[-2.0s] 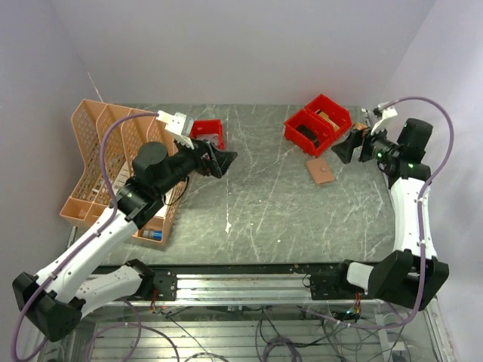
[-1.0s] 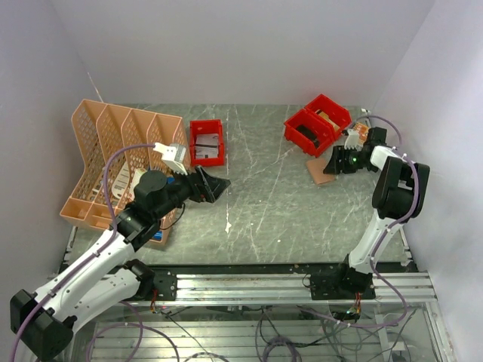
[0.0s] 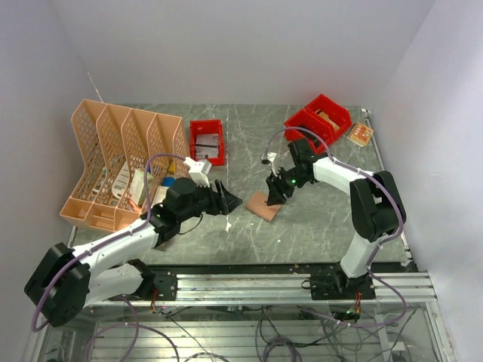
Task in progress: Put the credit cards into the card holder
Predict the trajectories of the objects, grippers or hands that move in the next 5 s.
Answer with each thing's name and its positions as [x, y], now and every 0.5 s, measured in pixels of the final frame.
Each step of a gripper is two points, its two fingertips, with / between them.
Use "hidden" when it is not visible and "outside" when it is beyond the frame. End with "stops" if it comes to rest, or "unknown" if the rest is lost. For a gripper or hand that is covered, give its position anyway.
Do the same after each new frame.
robot's left gripper: [228, 199]/[241, 200] [240, 209]/[245, 209] [257, 210]/[260, 209] [262, 207]/[262, 207] stops
robot's right gripper: [268, 203]/[271, 197] [274, 209]/[266, 189] [271, 206]/[264, 197] [270, 207]/[264, 200] [269, 207]/[262, 200] [267, 207]/[262, 202] [265, 206]/[262, 201] [264, 204]/[262, 200] [263, 202]/[262, 198] [265, 202]/[260, 191] [266, 204]/[260, 196]

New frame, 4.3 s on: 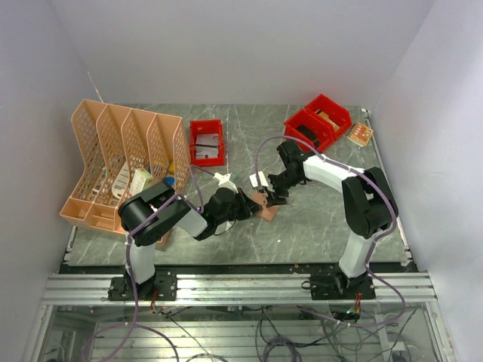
robot's left gripper: [262, 208]/[262, 208] [262, 208]/[262, 208] [262, 208]/[262, 208] [261, 209]/[261, 209] [261, 208]/[261, 208] [261, 207]/[261, 207] [260, 208]/[260, 208] [260, 208]/[260, 208] [245, 213]/[256, 210] [244, 211]/[256, 206] [246, 211]/[247, 211]
robot's right gripper: [267, 206]/[262, 194] [266, 203]/[261, 196] [265, 203]/[262, 199] [265, 203]/[263, 202] [271, 201]/[270, 200] [273, 199]/[272, 183] [265, 202]/[269, 188] [269, 192]/[270, 192] [273, 189]/[274, 188] [270, 192]/[271, 191] [275, 188]/[276, 188]

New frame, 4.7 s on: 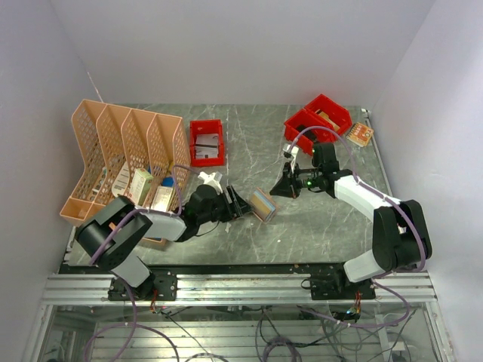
brown leather card holder: [262, 205] [264, 203] [267, 201] [268, 199] [269, 199] [270, 198] [269, 199] [265, 201] [257, 204] stops
robot's left gripper: [243, 212]/[254, 208] [246, 211]/[246, 211] [245, 204]/[245, 204] [244, 204]/[244, 204] [240, 202]/[244, 202] [251, 183]/[254, 184] [262, 203]/[262, 203] [257, 208]/[257, 208] [245, 208]/[249, 207] [239, 198]/[244, 197] [253, 194]/[264, 195]
robot's right gripper: [271, 192]/[271, 191] [280, 188]/[281, 188] [293, 187]/[299, 180] [286, 190]/[289, 185] [280, 195]/[286, 190] [277, 199]/[283, 195] [276, 199]/[283, 195] [273, 199]/[278, 195] [261, 201]/[262, 198] [245, 195]/[247, 192] [272, 195]/[272, 195]

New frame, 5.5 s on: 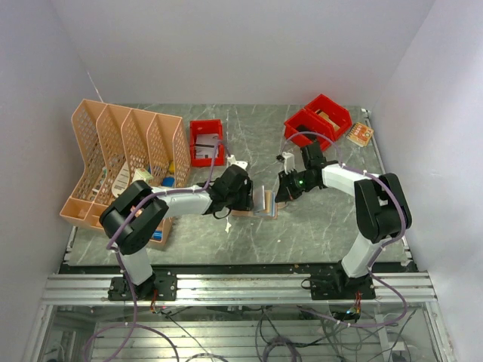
red bin with grey cards: [207, 143] [207, 143] [207, 143] [207, 143] [207, 143] [207, 143] [207, 143] [207, 143] [209, 145] [215, 149] [220, 153]
robot's left gripper: [243, 205]/[253, 206] [246, 207]/[250, 207] [248, 208]/[254, 208] [241, 209]/[250, 207] [240, 208]/[250, 204] [235, 211]/[239, 209] [227, 200]/[235, 200] [217, 175]/[233, 177] [213, 148]/[225, 149] [216, 151]/[216, 151] [236, 162]/[236, 162]
robot's right gripper: [276, 200]/[276, 200] [273, 201]/[273, 201] [265, 198]/[266, 198] [255, 204]/[256, 203] [249, 208]/[249, 207] [250, 206]/[251, 205] [266, 195]/[267, 194] [272, 179]/[273, 176] [277, 177]/[280, 167] [283, 178]/[286, 169] [284, 181]/[286, 172]

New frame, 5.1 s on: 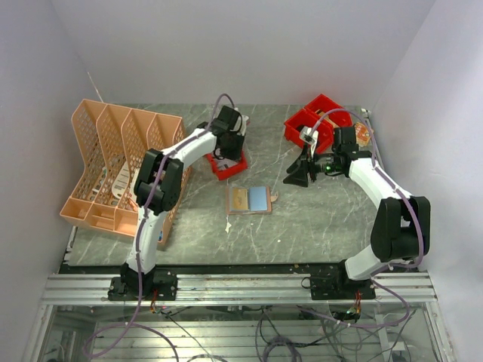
red bin with grey cards: [225, 156] [228, 157] [231, 158] [234, 158] stops
robot's left gripper: [242, 163]/[242, 163] [256, 163]/[260, 164] [233, 161]/[243, 169] [236, 159]/[249, 173] [233, 159]/[242, 168] [228, 152]/[235, 160] [234, 152]/[243, 164] [232, 149]/[240, 161] [230, 147]/[237, 157] [226, 139]/[239, 149] [216, 130]/[221, 133]
robot's right gripper: [284, 180]/[286, 171] [286, 179]/[290, 171] [286, 180]/[289, 172] [286, 181]/[289, 174] [286, 181]/[289, 174] [286, 181]/[289, 174] [286, 182]/[289, 174] [286, 183]/[288, 175] [286, 183]/[288, 175] [277, 183]/[279, 177] [273, 178]/[273, 178]

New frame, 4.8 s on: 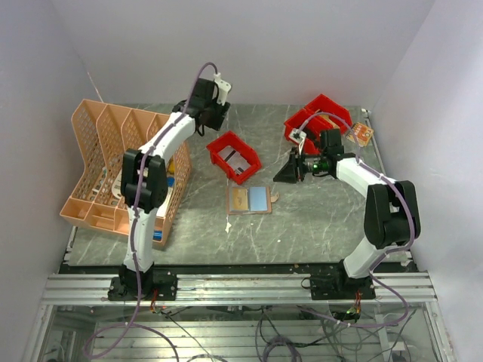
red bin with grey cards: [234, 158] [237, 160] [240, 163] [240, 163] [240, 163] [242, 161] [253, 151] [270, 151] [284, 156] stops
robot's left gripper: [213, 120]/[224, 126] [218, 136]/[224, 139] [223, 141]/[231, 144] [223, 142]/[231, 145] [222, 145]/[230, 150] [223, 153]/[229, 157] [233, 158]/[234, 158] [256, 159]/[257, 159] [258, 160]/[259, 160] [261, 163]/[262, 162] [267, 163]/[268, 162]
robot's right gripper: [274, 179]/[275, 177] [271, 179]/[271, 179] [271, 179]/[271, 179] [271, 179]/[271, 179] [271, 179]/[271, 179] [271, 180]/[272, 180] [274, 174]/[274, 173] [287, 144]/[291, 141] [283, 164]/[288, 160] [279, 161]/[289, 156] [276, 159]/[286, 156]

